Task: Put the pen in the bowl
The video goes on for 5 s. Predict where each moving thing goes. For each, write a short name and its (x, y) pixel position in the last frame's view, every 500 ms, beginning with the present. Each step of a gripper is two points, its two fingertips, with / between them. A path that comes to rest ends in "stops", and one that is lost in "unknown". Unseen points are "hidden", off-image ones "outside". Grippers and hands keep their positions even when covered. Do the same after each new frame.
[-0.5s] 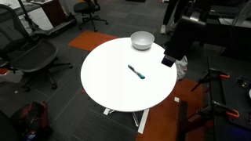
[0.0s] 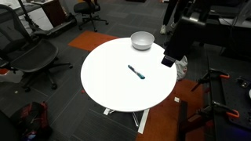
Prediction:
teal pen: (136, 72) (136, 72) (136, 72) (136, 72) (136, 72) (136, 72) (136, 72) (136, 72) (133, 70) (138, 50) (143, 31)
gripper: (177, 40)/(166, 63) (173, 40)/(159, 59) (158, 45)/(143, 57) (150, 56)/(137, 66) (144, 61)/(132, 70) (141, 64)/(129, 71) (139, 67)/(127, 74) (135, 70)/(129, 73) (132, 68)/(130, 70) (135, 45)/(132, 45) (144, 26)/(141, 26)

